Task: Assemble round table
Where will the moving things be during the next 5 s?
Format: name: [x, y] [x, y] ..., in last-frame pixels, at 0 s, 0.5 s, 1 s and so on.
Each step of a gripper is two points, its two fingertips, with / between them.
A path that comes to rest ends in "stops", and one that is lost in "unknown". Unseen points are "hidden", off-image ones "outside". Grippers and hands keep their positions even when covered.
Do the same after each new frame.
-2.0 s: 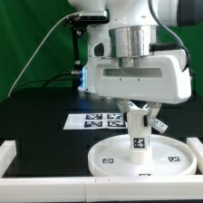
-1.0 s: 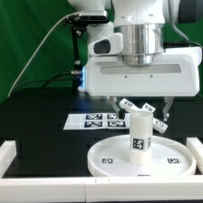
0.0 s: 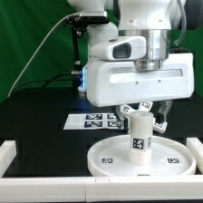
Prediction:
gripper: [127, 127]/[157, 123] [131, 125]/[152, 124] [131, 125]/[153, 126] [135, 124]/[150, 127] [138, 122]/[144, 127] [138, 121]/[145, 129] [141, 109]/[154, 113] [142, 105]/[159, 109] [146, 93]/[175, 93] [144, 96]/[179, 93] [148, 100]/[179, 97]

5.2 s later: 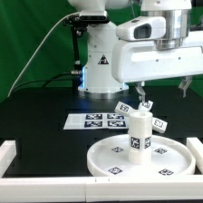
white cross-shaped table base: [140, 117] [140, 117] [140, 117] [140, 117] [140, 117] [140, 118] [138, 119] [137, 119] [137, 119] [131, 117] [131, 117]
gripper: [148, 101]/[177, 97] [140, 104]/[166, 101] [131, 106]/[157, 105] [129, 109]/[153, 108] [132, 113]/[155, 113] [128, 115]/[152, 114] [126, 117]/[150, 117] [128, 117]/[148, 117] [130, 117]/[145, 117] [135, 100]/[142, 100] [136, 96]/[141, 96]

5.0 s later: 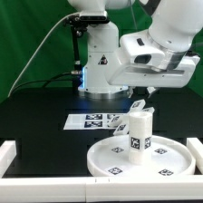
gripper: [136, 96]/[141, 96] [121, 97]/[147, 96] [115, 99]/[142, 92] [112, 95]/[139, 94] [115, 95]/[139, 98] [121, 101]/[137, 109] [120, 105]/[134, 113] [125, 110]/[137, 119] [124, 113]/[137, 121] [125, 114]/[138, 123] [126, 117]/[136, 124]

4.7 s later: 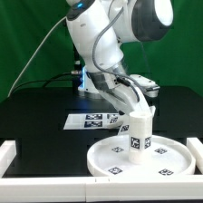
white cross-shaped table base: [131, 117] [129, 110] [129, 92] [137, 79] [143, 69] [152, 76] [154, 81] [134, 89] [140, 94] [145, 99] [143, 103]
gripper: [125, 116]/[138, 126] [126, 118]/[135, 124] [124, 91]/[137, 96] [127, 85]/[142, 89] [134, 71]/[155, 73] [144, 79]/[168, 80] [142, 82]/[166, 83] [121, 89]/[147, 91] [133, 98]/[158, 100] [132, 99]/[158, 100] [130, 103]/[155, 104]

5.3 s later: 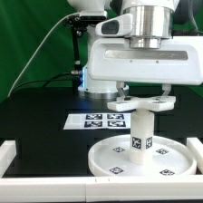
white cross-shaped table base: [142, 106] [141, 108] [143, 109] [144, 109] [144, 109] [142, 110] [143, 110] [143, 110] [143, 110] [142, 110] [141, 110]
gripper: [130, 107]/[155, 108] [130, 109]/[155, 111] [131, 110]/[154, 113] [134, 109]/[150, 113] [141, 109]/[145, 114] [144, 110]/[141, 114] [139, 93]/[148, 96] [136, 94]/[164, 93] [129, 101]/[167, 100] [124, 105]/[161, 105] [126, 104]/[163, 105]

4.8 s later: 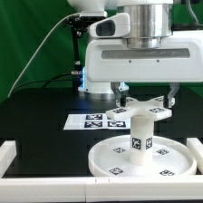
gripper: [126, 105]/[163, 105] [123, 104]/[159, 105] [124, 105]/[161, 107] [126, 105]/[163, 106] [125, 102]/[161, 103] [126, 107]/[162, 109] [131, 109]/[155, 111] [134, 108]/[151, 113] [141, 108]/[144, 115] [139, 98]/[150, 106] [132, 96]/[164, 99]

